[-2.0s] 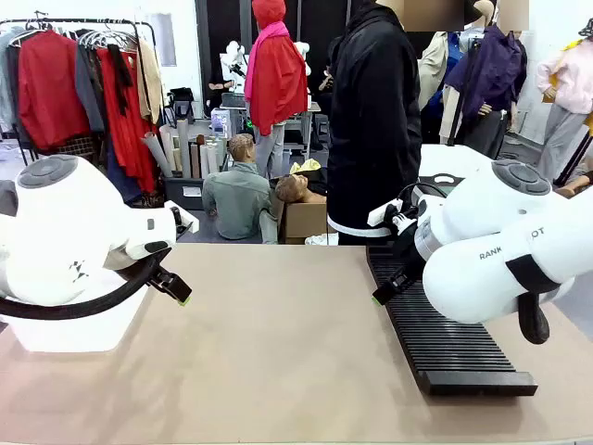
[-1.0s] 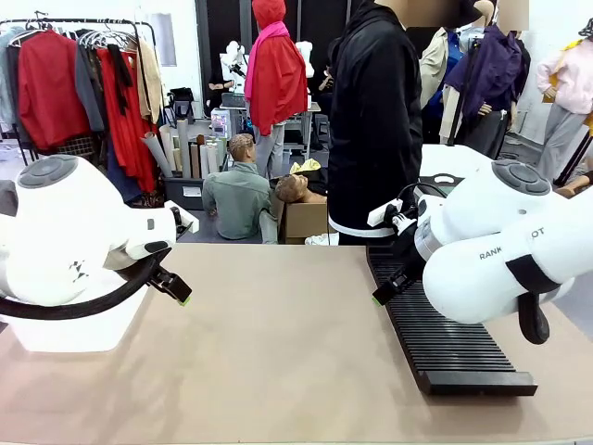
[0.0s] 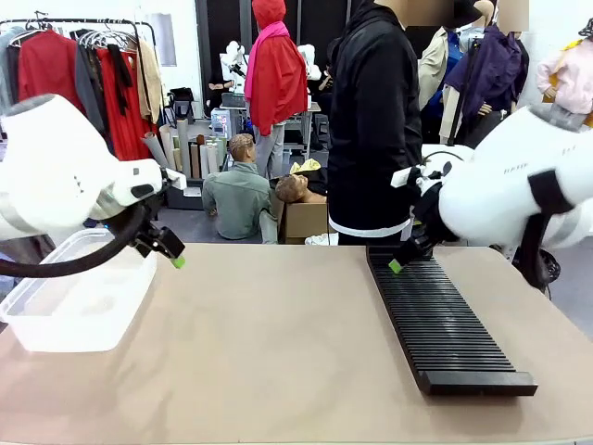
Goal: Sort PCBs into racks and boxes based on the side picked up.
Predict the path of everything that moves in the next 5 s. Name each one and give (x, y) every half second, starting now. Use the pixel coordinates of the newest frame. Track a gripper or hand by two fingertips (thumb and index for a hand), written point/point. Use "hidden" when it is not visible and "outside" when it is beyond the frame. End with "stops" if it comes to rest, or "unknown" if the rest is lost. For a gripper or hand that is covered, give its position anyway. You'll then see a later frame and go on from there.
black tray: hidden hidden (439, 190) (386, 194) (322, 207) (288, 216) (291, 224) (297, 227) (296, 228) (293, 230) (290, 231)
green circuit board: hidden hidden hidden (363, 197) (293, 207) (259, 215) (266, 214) (282, 206) (292, 208) (301, 211) (302, 212)
green circuit board: hidden hidden hidden (392, 191) (338, 204) (308, 214) (311, 223) (317, 224) (315, 225) (311, 227) (308, 227)
hand on the left: outside outside (433, 192)/(427, 199) (341, 191)/(333, 197) (283, 195)/(263, 201) (275, 209)/(234, 214) (275, 213)/(246, 212) (279, 202)/(271, 199) (289, 201)/(288, 196) (300, 202)/(302, 195) (302, 201)/(306, 194)
hand on the right: outside outside (445, 162)/(438, 167) (430, 177)/(423, 185) (386, 194)/(382, 204) (356, 208)/(352, 217) (359, 218)/(355, 229) (363, 217)/(360, 229) (361, 218)/(358, 230) (357, 218)/(354, 231) (354, 219)/(351, 231)
robot's left gripper: (181, 264)/(150, 253) (147, 238)/(119, 239) (123, 220)/(103, 234) (106, 208)/(98, 229) (90, 205)/(84, 228) (84, 201)/(80, 224) stops
robot's right gripper: (422, 251)/(395, 265) (448, 240)/(429, 239) (471, 245)/(462, 222) (492, 233)/(501, 197) (515, 237)/(534, 198) (520, 232)/(541, 193) stops

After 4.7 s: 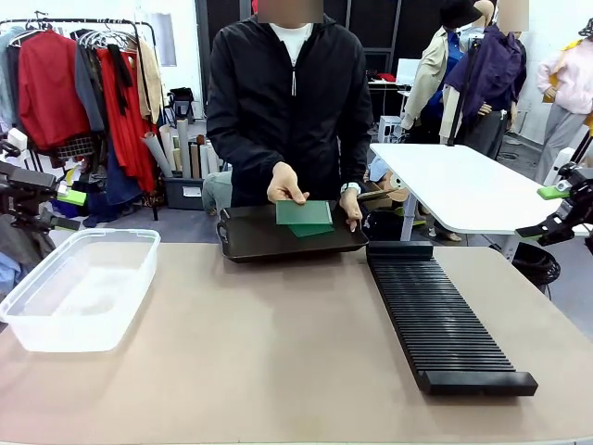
green circuit board: (304, 212) (301, 211) (299, 210) (300, 210) (304, 213) (309, 216) (313, 216) (317, 216) (321, 217) stops
hand on the left: (304, 202)/(308, 195) (301, 200)/(305, 193) (299, 199)/(303, 191) (300, 199)/(304, 191) (304, 202)/(309, 193) (309, 204)/(314, 196) (313, 204)/(317, 196) (317, 205)/(321, 197) stops
robot's right gripper: (520, 235)/(540, 196) (518, 235)/(538, 197) (476, 236)/(490, 201) (435, 231)/(445, 198) (408, 232)/(418, 200) (387, 228)/(395, 196) (374, 230)/(379, 201) (361, 231)/(365, 206) (348, 230)/(352, 205) (341, 222)/(345, 200) (336, 221)/(340, 199)

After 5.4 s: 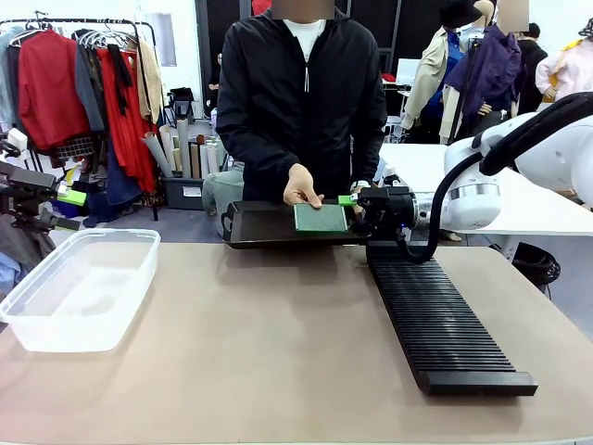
black tray: (296, 224) (296, 224) (295, 224) (293, 224) (291, 225) (287, 225) (283, 227) (281, 229) (280, 230) (282, 228) (284, 224)
green circuit board: (318, 223) (319, 223) (317, 223) (316, 223) (314, 223) (310, 224) (305, 225) (302, 226) (302, 228) (304, 226) (306, 224)
hand on the left: (320, 206)/(322, 197) (320, 206)/(324, 197) (317, 207)/(321, 197) (316, 206)/(321, 196) (316, 206)/(321, 196) (317, 206)/(321, 197) (317, 206)/(320, 197) (304, 202)/(304, 202) (248, 212)/(243, 221) (212, 225)/(206, 228) (214, 220)/(208, 223)
hand on the right: (359, 212)/(357, 224) (359, 212)/(357, 224) (358, 212)/(356, 224) (356, 212)/(354, 224) (353, 212)/(351, 224) (348, 212)/(346, 224) (343, 212)/(342, 224) (341, 213)/(340, 225) (343, 216)/(342, 227) (346, 215)/(345, 226) (348, 213)/(347, 224)
robot's right gripper: (334, 222)/(339, 201) (329, 220)/(333, 202) (325, 217)/(327, 207) (325, 213)/(325, 213) stops

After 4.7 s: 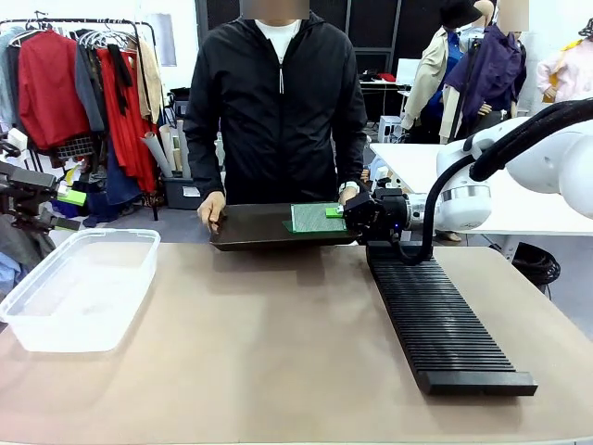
green circuit board: (318, 218) (321, 217) (332, 212) (358, 207) (388, 211) (409, 222) (417, 232) (419, 238) (421, 244) (419, 250) (419, 258)
hand on the left: (213, 222)/(207, 225) (215, 218)/(208, 222) (217, 215)/(211, 219) (221, 210)/(215, 215) (221, 207)/(214, 212) (213, 210)/(207, 215) (208, 213)/(203, 218) stops
robot's right gripper: (326, 214)/(326, 213) (326, 214)/(326, 213) (337, 207)/(337, 207) (365, 204)/(365, 203) (395, 206)/(395, 206) (418, 214)/(418, 214) (429, 231)/(429, 231) (437, 234)/(437, 234) (429, 240)/(429, 241) (428, 247)/(428, 247) (427, 256)/(427, 256)

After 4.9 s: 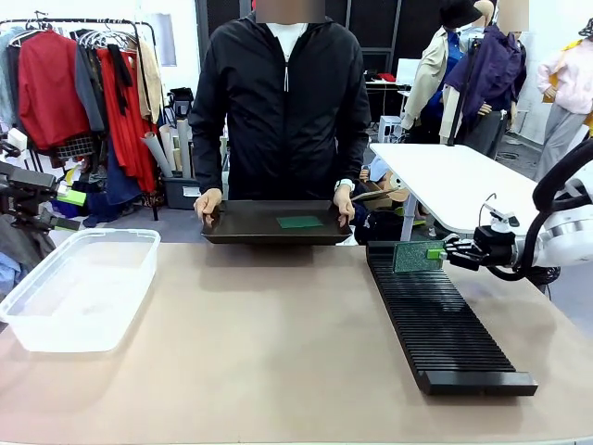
robot's right gripper: (427, 254)/(427, 254) (426, 260)/(426, 260) (425, 261)/(425, 262) stops

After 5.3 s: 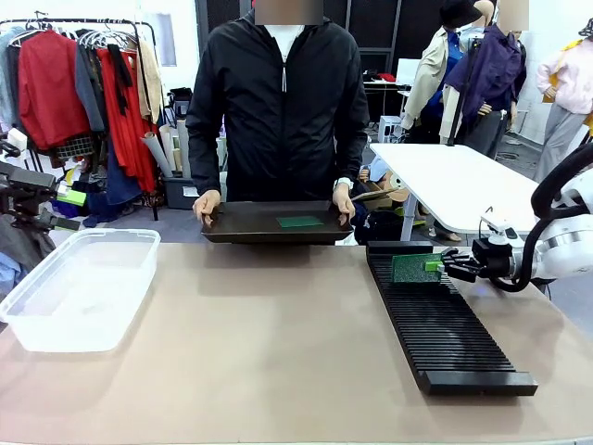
hand on the right: (345, 213)/(342, 224) (345, 213)/(342, 223) (344, 210)/(345, 222) (325, 209)/(337, 223) (300, 214)/(316, 224) (299, 213)/(312, 219) (301, 211)/(304, 213) (308, 212)/(296, 204) (302, 207)/(307, 209) (306, 210)/(299, 207) (305, 210)/(301, 206)
robot's right gripper: (425, 266)/(425, 266) (425, 265)/(425, 266) (425, 261)/(428, 265) (426, 254)/(436, 267) (428, 252)/(442, 269) (428, 253)/(441, 270) (428, 253)/(441, 270) (428, 253)/(441, 270) (428, 247)/(443, 263) (427, 220)/(445, 231) (436, 225)/(448, 217)

